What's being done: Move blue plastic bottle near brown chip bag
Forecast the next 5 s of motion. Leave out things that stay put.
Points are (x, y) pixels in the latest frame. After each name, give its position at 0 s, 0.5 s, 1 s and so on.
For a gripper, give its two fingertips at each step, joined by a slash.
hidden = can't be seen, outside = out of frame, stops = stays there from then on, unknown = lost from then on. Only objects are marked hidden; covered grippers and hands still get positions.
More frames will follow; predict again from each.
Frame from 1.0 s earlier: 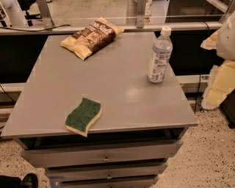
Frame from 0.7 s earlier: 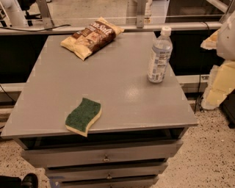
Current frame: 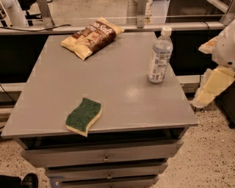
clear plastic water bottle: (160, 57) (160, 57) (160, 57) (160, 57) (160, 57) (159, 51) (164, 35) (161, 28) (151, 22) (127, 18) (110, 23)
robot gripper with yellow fingers: (195, 105)/(200, 49) (178, 92)/(193, 48) (161, 80)/(186, 46) (149, 71)/(169, 46) (143, 66)/(156, 46) (144, 58)/(153, 46) (148, 43)/(156, 32) (146, 37)/(154, 26) (136, 32)/(144, 21) (114, 27)/(121, 16) (100, 32)/(105, 20)

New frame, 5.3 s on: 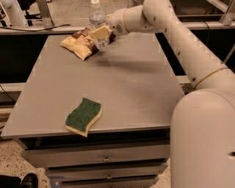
clear plastic water bottle: (99, 26) (98, 30) (99, 33) (100, 33) stops
robot gripper with yellow fingers: (90, 36)/(94, 22) (89, 39)/(93, 25) (90, 41)/(93, 27) (91, 41)/(94, 28) (92, 41)/(95, 28) (92, 43)/(94, 27) (90, 47)/(93, 24) (92, 49)/(94, 23) (92, 50)/(94, 23) (108, 45)/(111, 21) (127, 38)/(131, 19)

